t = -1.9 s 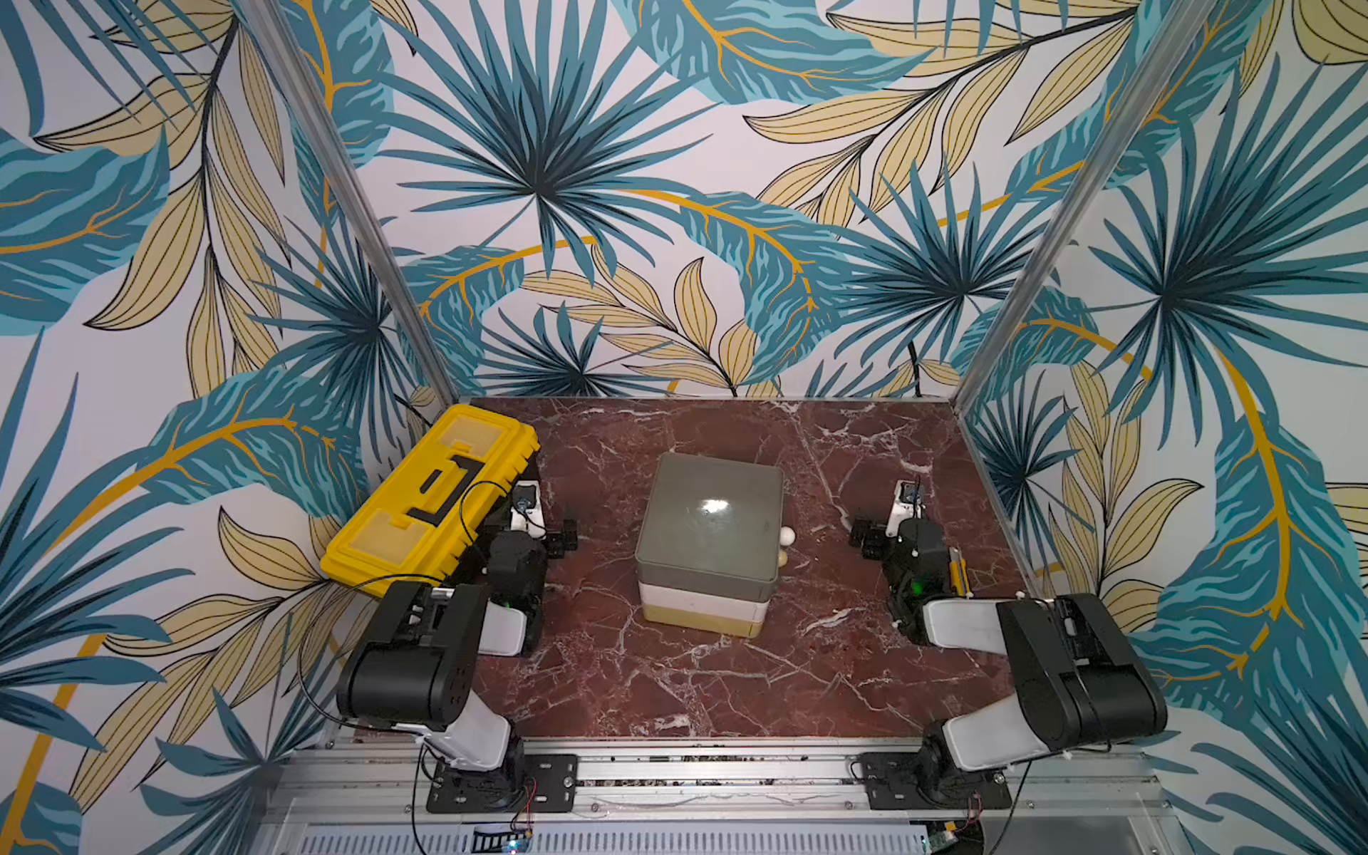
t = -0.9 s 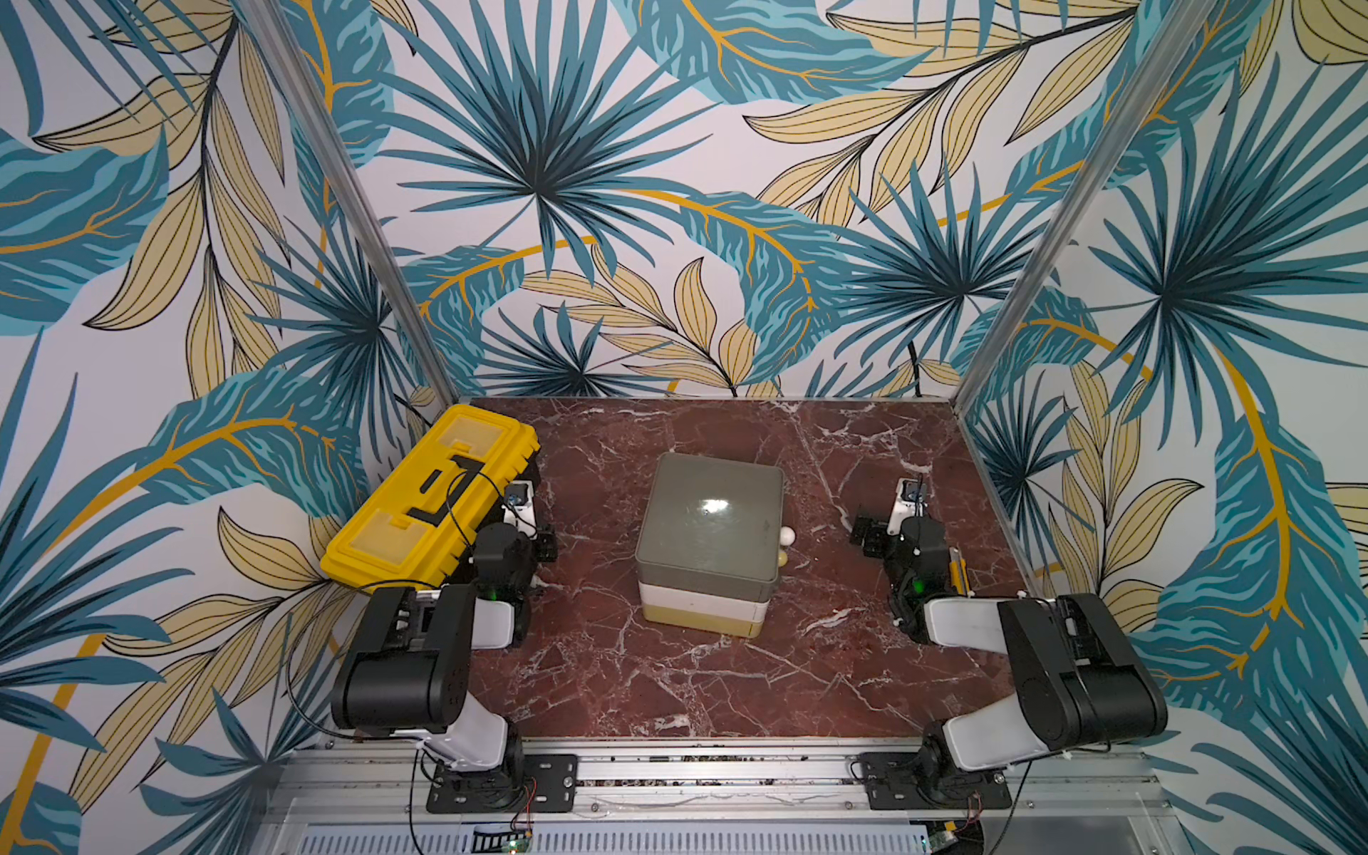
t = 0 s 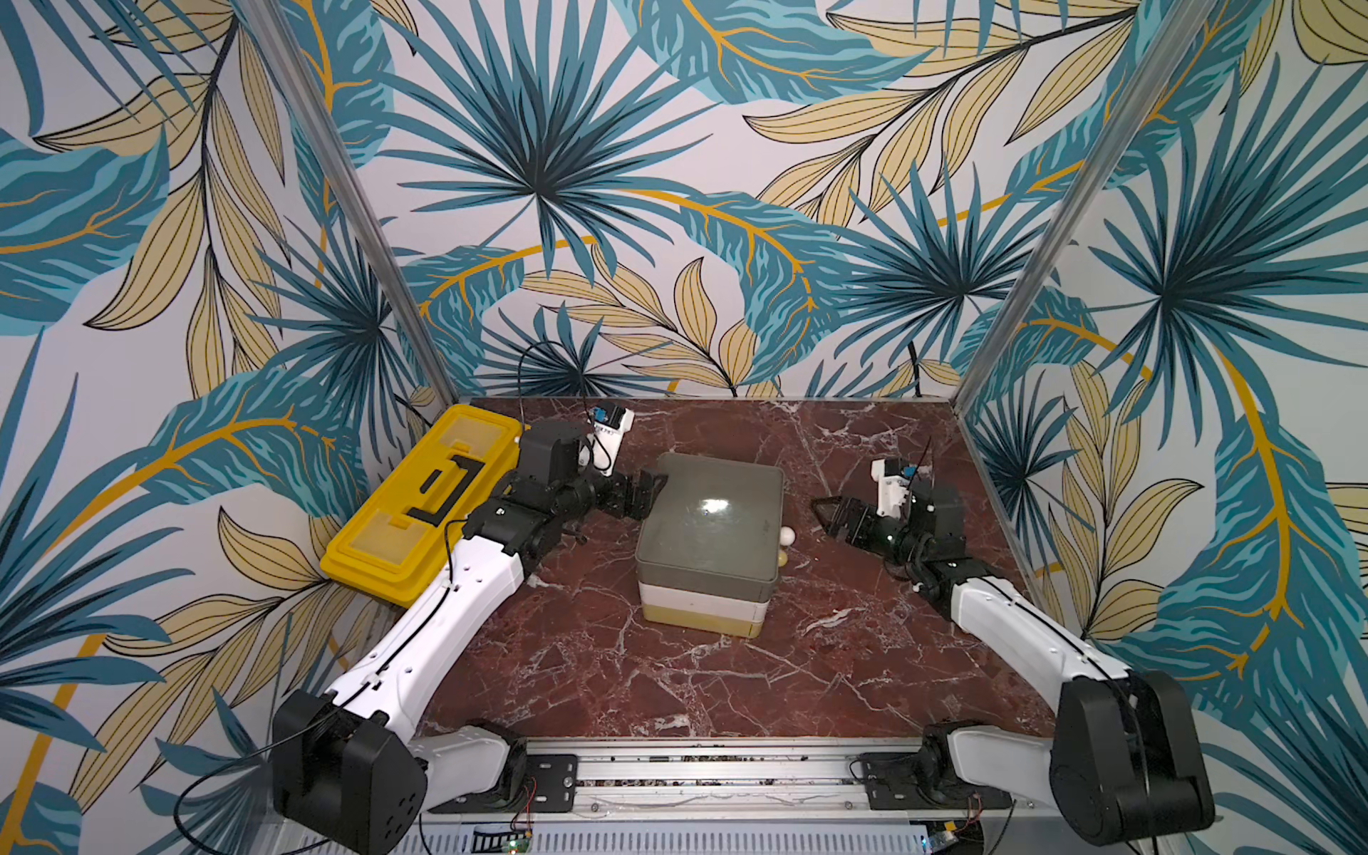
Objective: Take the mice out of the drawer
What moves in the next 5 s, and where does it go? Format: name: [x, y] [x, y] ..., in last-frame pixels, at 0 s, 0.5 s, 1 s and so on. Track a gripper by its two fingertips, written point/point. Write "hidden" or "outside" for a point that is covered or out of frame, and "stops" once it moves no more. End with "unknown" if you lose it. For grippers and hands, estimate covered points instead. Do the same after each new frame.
left gripper: [667, 479]/[637, 466] [677, 497]/[657, 480] [672, 506]/[668, 482] [668, 511]/[673, 482] [664, 511]/[672, 479] stops
right gripper: [810, 507]/[851, 492] [800, 513]/[837, 496] [801, 527]/[825, 510] [796, 537]/[810, 521] [784, 538]/[792, 525] [782, 537]/[785, 528] stops

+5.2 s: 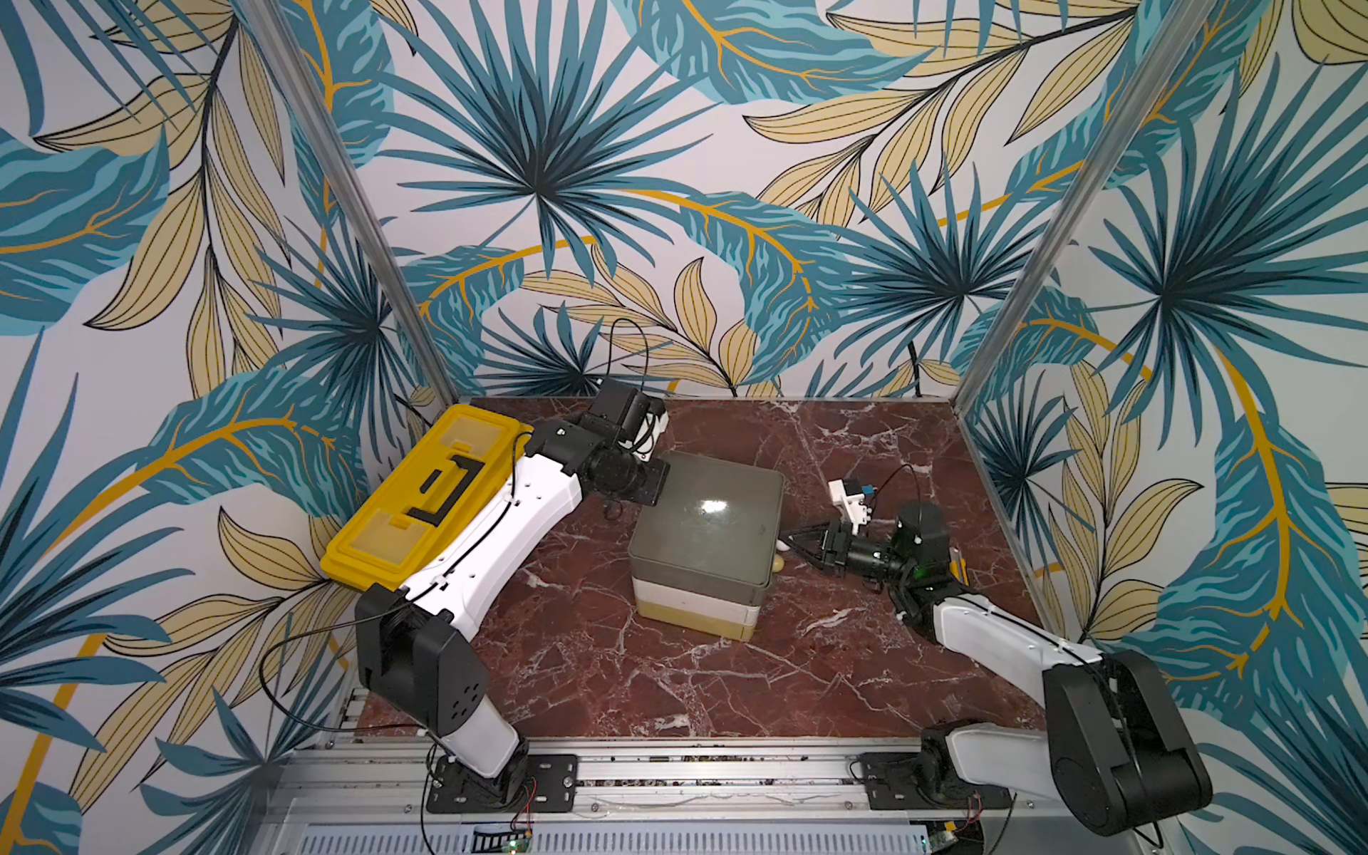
small stacked drawer cabinet: [705, 545] [703, 545] [699, 547] [692, 547] [681, 546] [669, 545] stops
olive drawer with white knob: [710, 534] [714, 537] [752, 547] [768, 553] stops
left gripper: [656, 502]/[669, 468] [654, 500]/[667, 466] [652, 500]/[667, 466] [645, 498]/[660, 464] [634, 495]/[649, 461] [623, 495]/[636, 461] stops
right gripper: [776, 543]/[778, 534] [782, 547]/[784, 539] [823, 566]/[825, 558] [836, 580]/[838, 571] [840, 581]/[842, 572] [841, 577]/[845, 566] [856, 545]/[862, 531] [831, 522]/[831, 507] [796, 536]/[788, 516] [788, 556]/[780, 530] [780, 560]/[785, 531]

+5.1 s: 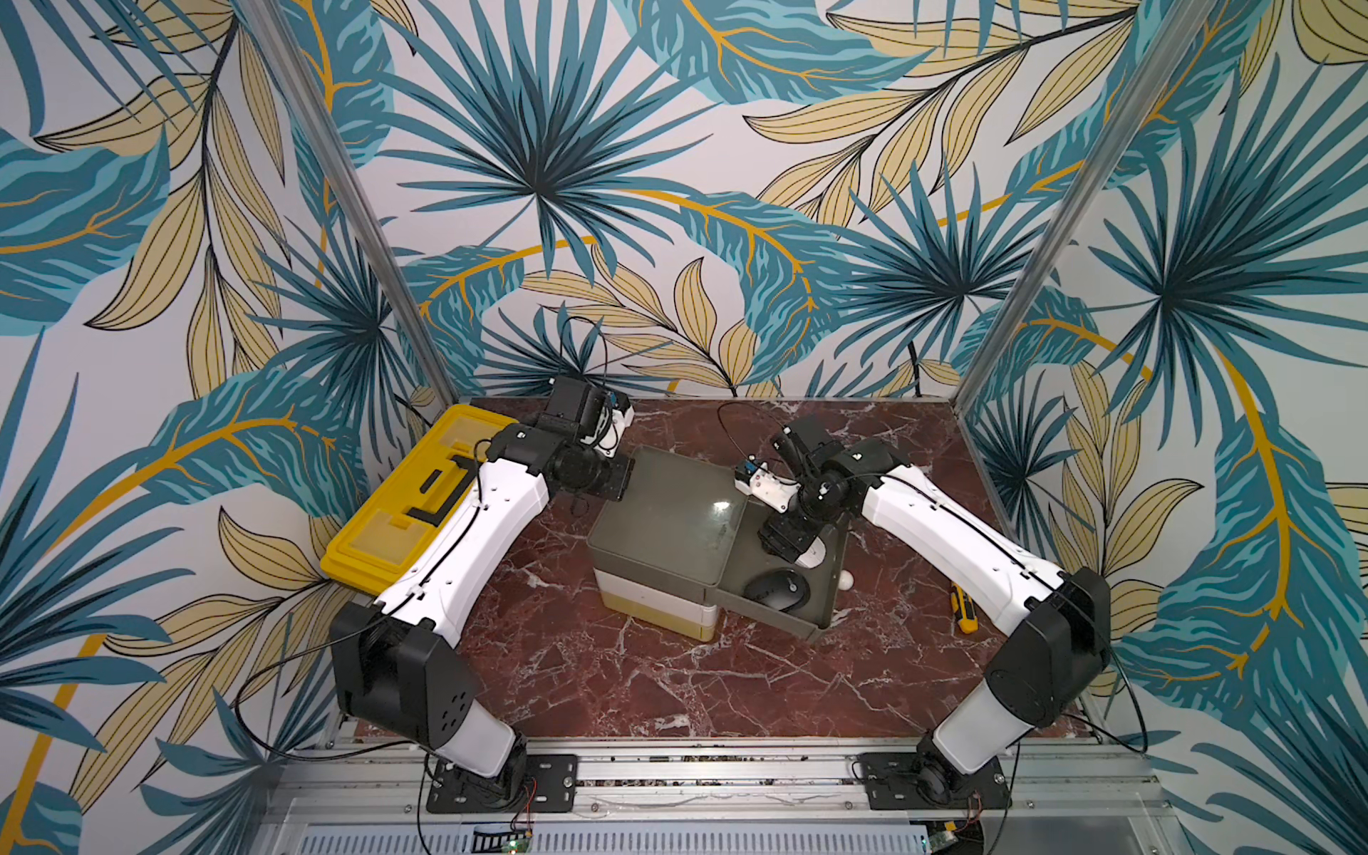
white computer mouse: [795, 545] [797, 545] [797, 538] [797, 526] [841, 515] [885, 504] [881, 515] [869, 519] stops
right gripper: [778, 560]/[787, 530] [784, 557]/[792, 529] [786, 549]/[797, 523] [784, 537]/[802, 513] [824, 520]/[853, 506] [865, 504]/[904, 499] [861, 511]/[900, 507] [851, 514]/[890, 510] [847, 515]/[888, 511] [850, 493]/[888, 489] [851, 464]/[879, 458]

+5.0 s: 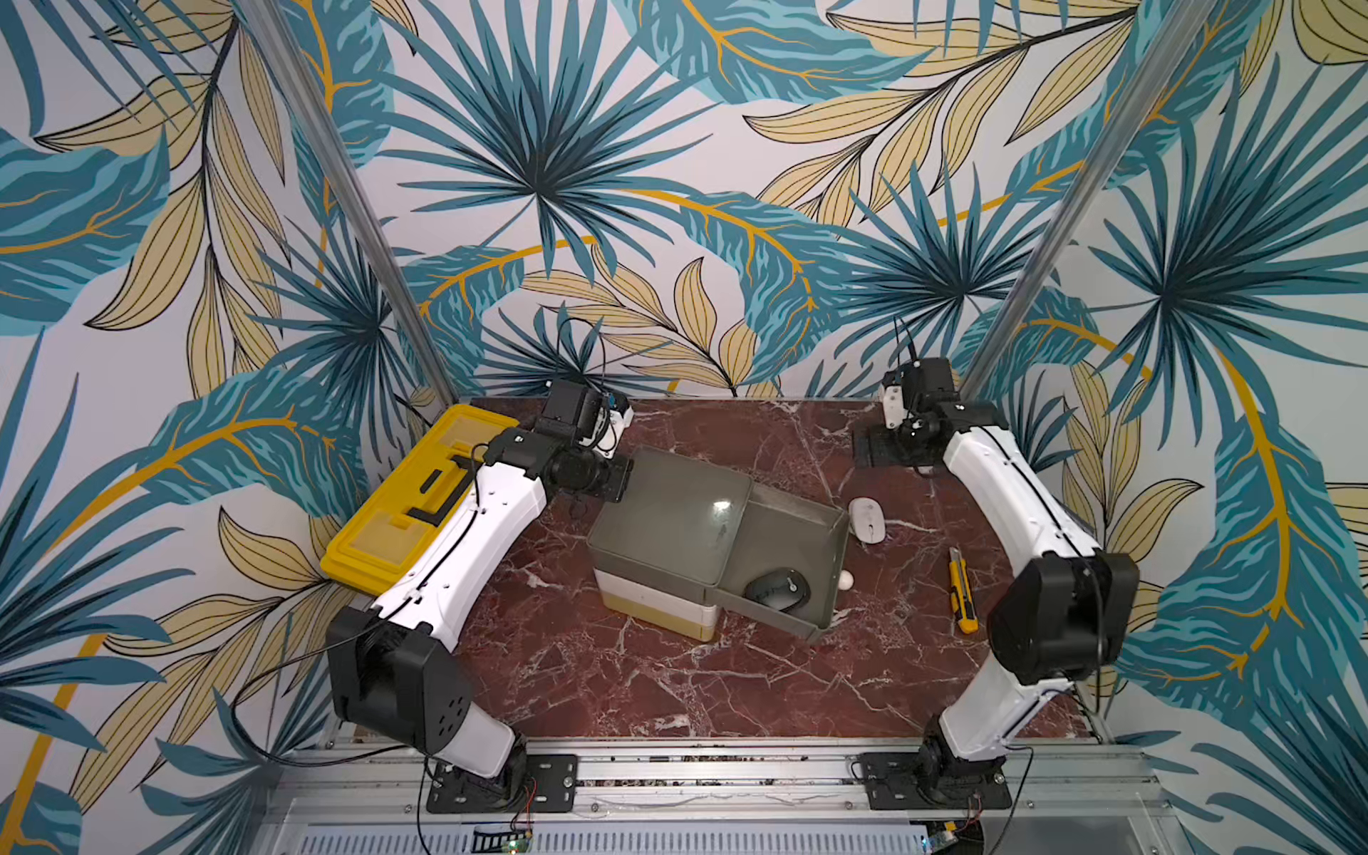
black computer mouse: [776, 588] [776, 588] [776, 588] [776, 588] [777, 588] [784, 581] [798, 566] stops
right gripper: [855, 462]/[887, 457] [810, 539]/[805, 514] [795, 598]/[782, 570] [786, 607]/[775, 576] [777, 608]/[772, 574] [778, 599]/[785, 566] [789, 581]/[802, 551] stops

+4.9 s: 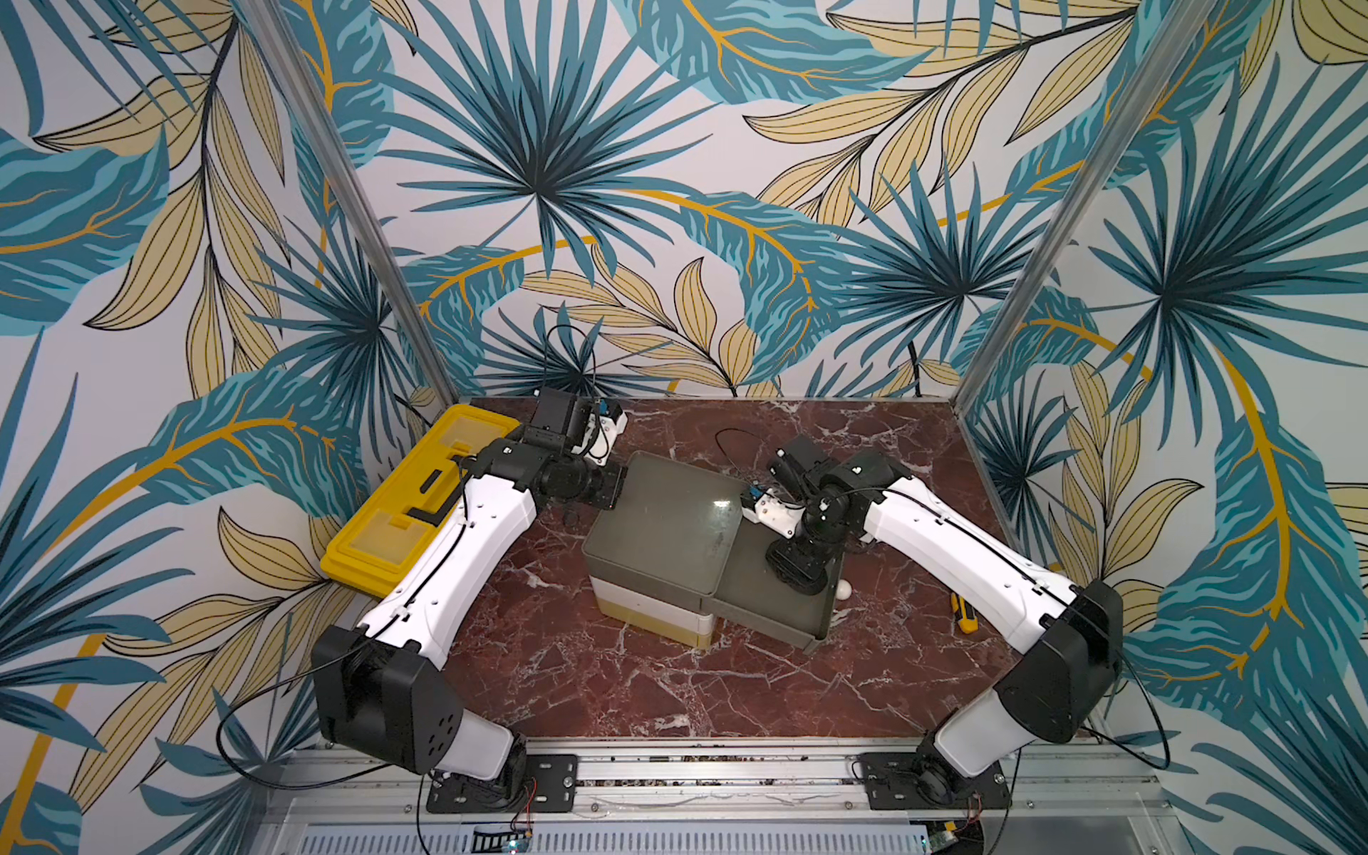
black computer mouse: [795, 566] [850, 506] [882, 503] [908, 515] stops
right gripper: [787, 581]/[799, 551] [838, 515]/[860, 494] [867, 508]/[897, 495] [889, 515]/[928, 511] [893, 508]/[929, 506] [890, 513]/[927, 510] [885, 515]/[927, 513] [889, 506]/[927, 497] [883, 532]/[905, 513] [864, 580]/[877, 564] [851, 597]/[857, 586]

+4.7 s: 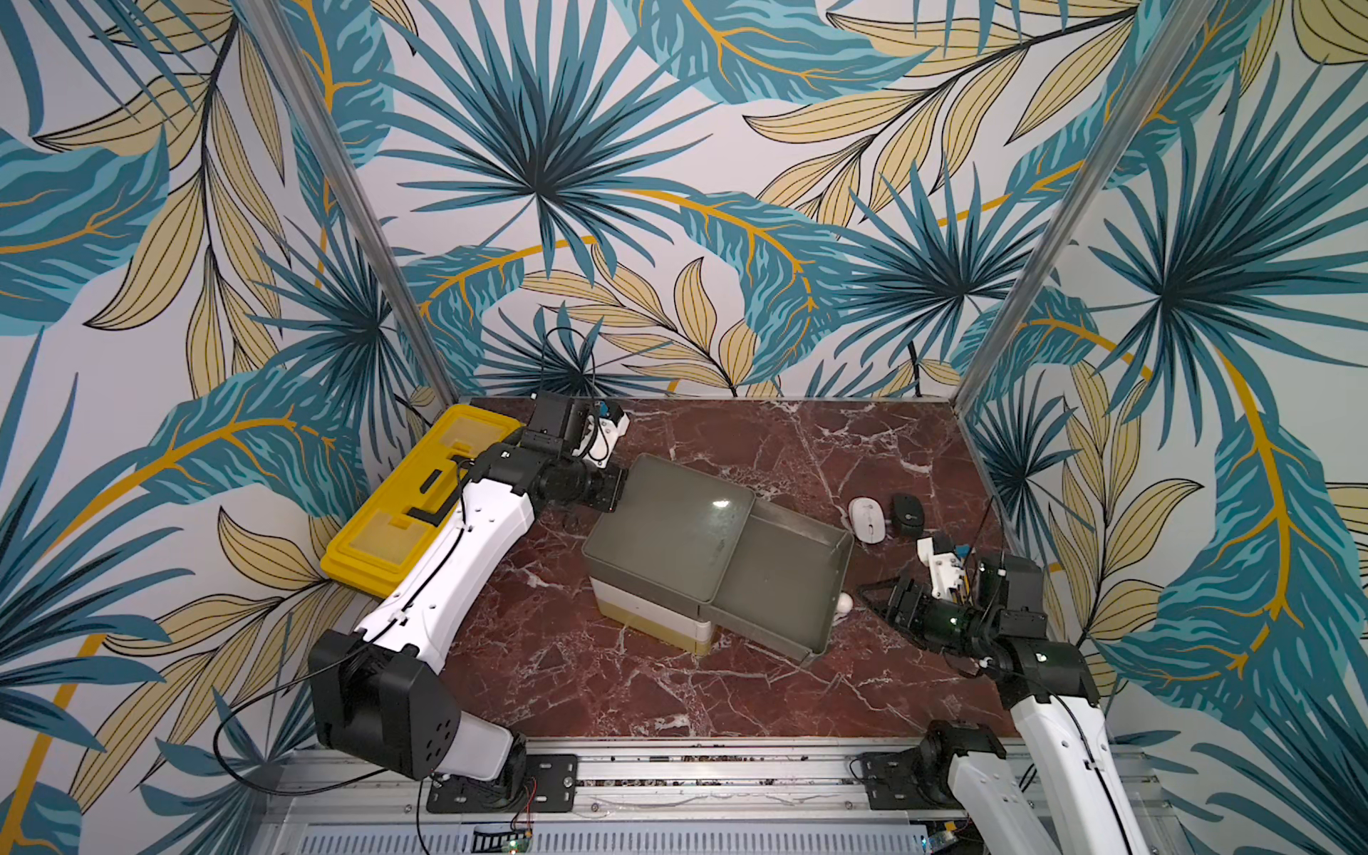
olive drawer with white knob: [774, 577] [774, 577] [767, 576] [758, 574] [750, 573] [718, 563] [672, 544] stops
right gripper: [857, 596]/[866, 584] [846, 598]/[850, 588] [834, 597]/[837, 589] [825, 593]/[827, 585] [819, 588]/[821, 579] [787, 574]/[789, 565] [737, 553]/[739, 544] [736, 554]/[741, 544] [745, 579]/[753, 566] [736, 592]/[743, 577] [724, 590]/[729, 577]

